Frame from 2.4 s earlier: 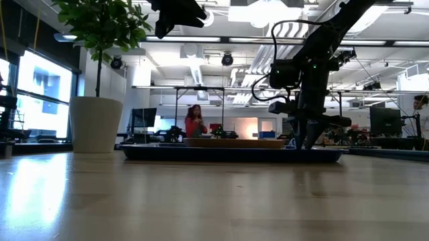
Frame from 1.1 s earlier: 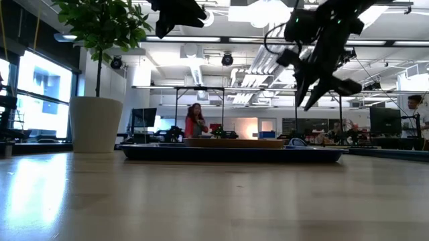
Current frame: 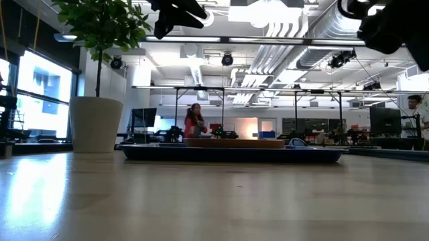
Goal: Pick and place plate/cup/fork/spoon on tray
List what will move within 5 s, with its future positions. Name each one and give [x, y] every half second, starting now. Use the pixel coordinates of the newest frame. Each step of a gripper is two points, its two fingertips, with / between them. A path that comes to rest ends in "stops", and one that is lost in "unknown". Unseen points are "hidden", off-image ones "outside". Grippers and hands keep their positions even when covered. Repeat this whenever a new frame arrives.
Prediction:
metal spoon with wooden handle: hidden hidden hidden hidden hidden [398, 117] [361, 100] [313, 85] [295, 85] [295, 86] [298, 93]
robot's right gripper: outside outside outside outside outside outside [348, 95]/[350, 96] [307, 83]/[309, 84] [291, 87]/[293, 87] [290, 79]/[291, 80] [298, 95]/[300, 95]

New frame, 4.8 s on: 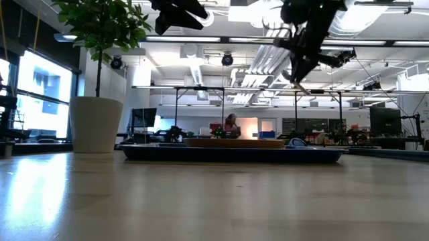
metal spoon with wooden handle: [295, 82] [304, 114] [312, 135] [310, 141] [309, 146] stops
robot's left gripper: [204, 27]/[208, 18] [204, 27]/[208, 18] [204, 27]/[207, 18] [204, 27]/[207, 18] [204, 27]/[208, 18] [204, 27]/[208, 18] [204, 27]/[208, 18] [204, 27]/[207, 18] [204, 27]/[207, 18] [204, 27]/[207, 18] [202, 15]/[204, 5]
robot's right gripper: [293, 84]/[294, 84] [304, 116]/[306, 116] [309, 139]/[311, 139] [309, 145]/[310, 146] [310, 153]/[311, 153] [308, 154]/[310, 154] [306, 154]/[309, 155] [305, 154]/[310, 155] [302, 153]/[309, 155] [300, 149]/[307, 151] [291, 120]/[298, 123]

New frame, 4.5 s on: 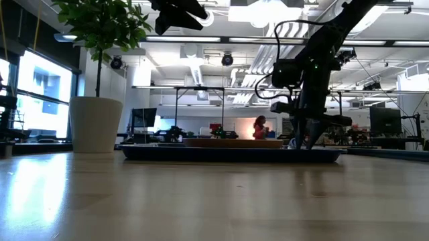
pink translucent cup: hidden hidden hidden hidden hidden hidden hidden hidden hidden [8, 70] [112, 56]
robot's left gripper: [204, 27]/[207, 18] [202, 15]/[204, 5] outside outside outside outside outside [12, 36]/outside outside [14, 21]/[13, 20] [106, 32]/[106, 31]
robot's right gripper: [300, 149]/[307, 151] [291, 120]/[298, 123] [273, 78]/[278, 83] [273, 73]/[279, 79] [274, 71]/[280, 78] [274, 71]/[280, 77] [275, 71]/[280, 77] [275, 71]/[280, 77] [275, 71]/[280, 77] [275, 70]/[280, 77] [274, 67]/[279, 74]

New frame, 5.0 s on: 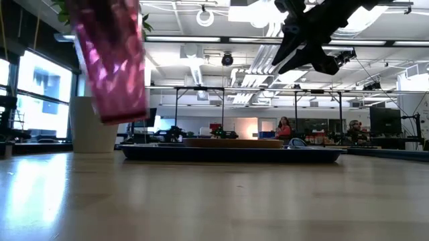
pink translucent cup: [112, 56] [161, 70] [176, 73] [182, 75] [190, 70] [184, 98] [175, 116] [174, 117] stops
robot's left gripper: [106, 32]/[106, 31] [147, 51]/[147, 50] [156, 63]/[156, 63] [168, 69]/[168, 68] [172, 59]/[172, 59] [169, 82]/[169, 82] [161, 97]/[161, 97] [159, 98]/[160, 98] [159, 98]/[159, 98] [160, 103]/[160, 103] [157, 104]/[161, 104]
robot's right gripper: [274, 67]/[279, 74] [264, 64]/[269, 70] [265, 66]/[270, 72] [265, 66]/[270, 72] [268, 69]/[273, 75] [268, 69]/[273, 75] [269, 70]/[274, 75] [271, 72]/[276, 78] stops

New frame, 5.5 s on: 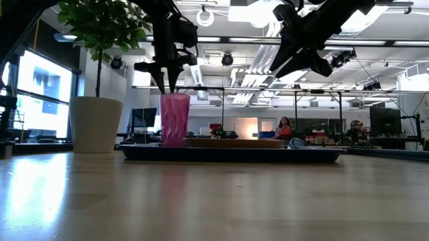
robot's left gripper: [164, 95]/[171, 94] [161, 92]/[168, 91] [159, 81]/[166, 80] [172, 57]/[177, 53] [175, 1]/outside [137, 10]/outside [117, 22]/[111, 10] [99, 33]/[92, 20] [97, 39]/[91, 27] [94, 53]/[89, 41] [96, 57]/[92, 46]
robot's right gripper: [272, 72]/[277, 78] [272, 72]/[277, 78] [270, 70]/[275, 76] [262, 61]/[267, 68] [253, 47]/[257, 54] [246, 31]/[249, 39] [239, 2]/[241, 11] outside outside [330, 16]/[325, 24] [341, 39]/[334, 48]

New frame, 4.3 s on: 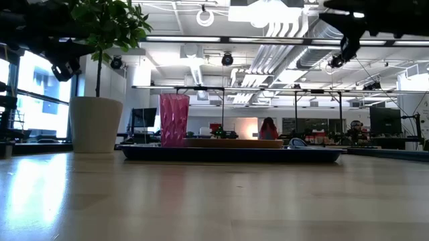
robot's left gripper: [95, 49]/[90, 36] [96, 57]/[92, 45] [102, 49]/[98, 38] [103, 35]/[97, 24] [110, 40]/[103, 30] [112, 59]/[107, 51] stops
robot's right gripper: [323, 4]/[318, 13] [341, 26]/[334, 35] [335, 52]/[331, 60] [335, 57]/[330, 65] stops

